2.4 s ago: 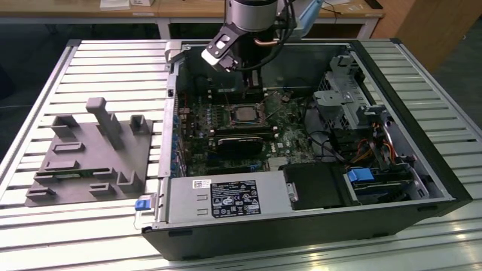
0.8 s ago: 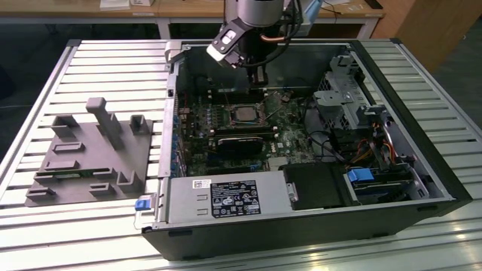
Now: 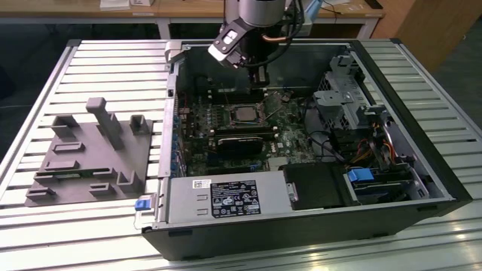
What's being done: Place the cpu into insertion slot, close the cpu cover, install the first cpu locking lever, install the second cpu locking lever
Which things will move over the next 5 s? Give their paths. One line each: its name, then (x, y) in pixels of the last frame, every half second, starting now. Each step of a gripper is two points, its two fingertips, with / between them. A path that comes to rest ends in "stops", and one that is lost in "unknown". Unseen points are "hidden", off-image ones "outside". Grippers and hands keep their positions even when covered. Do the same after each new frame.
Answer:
gripper: (254, 99)/(254, 98) (255, 99)/(255, 98) (255, 99)/(255, 98) (255, 99)/(255, 98) (256, 99)/(256, 98) (257, 98)/(257, 98) (259, 98)/(259, 98) (262, 98)/(262, 98) (264, 98)/(264, 98) (268, 99)/(268, 99) (271, 99)/(271, 99)

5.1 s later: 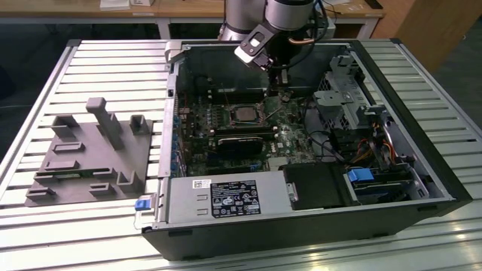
gripper: (271, 99)/(271, 99) (273, 100)/(273, 99) (275, 100)/(275, 100) (277, 100)/(277, 100) (279, 100)/(279, 100) (282, 100)/(282, 100) (285, 99)/(285, 99) (287, 100)/(287, 99) (287, 101)/(287, 101) (285, 102)/(285, 102) (281, 102)/(281, 102)

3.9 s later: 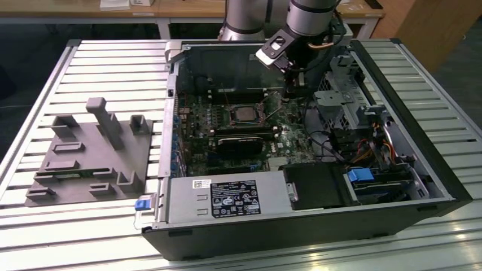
metal cpu locking lever: (264, 100) (263, 100) (262, 99) (262, 98) (261, 98) (260, 98) (259, 98) (257, 98) (256, 98) stops
gripper: (287, 101)/(287, 101) (286, 102)/(286, 102) (281, 102)/(281, 102) (278, 103)/(277, 103) (273, 103)/(273, 103) (269, 104)/(269, 104) (266, 105)/(266, 105) (263, 106)/(263, 105) (261, 107)/(260, 107) (259, 108)/(259, 108) (256, 111)/(256, 111)

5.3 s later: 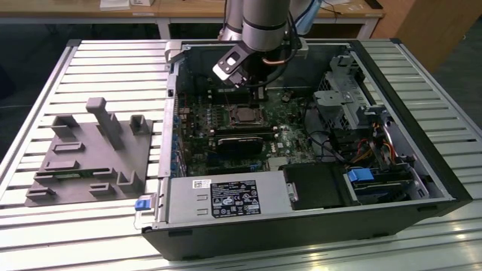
metal cpu locking lever: (252, 99) (250, 100) (249, 101) (247, 102) (246, 103) stops
gripper: (254, 111)/(254, 111) (253, 113)/(253, 112) (250, 114)/(250, 114) (247, 114)/(247, 114) (243, 115)/(243, 115) stops

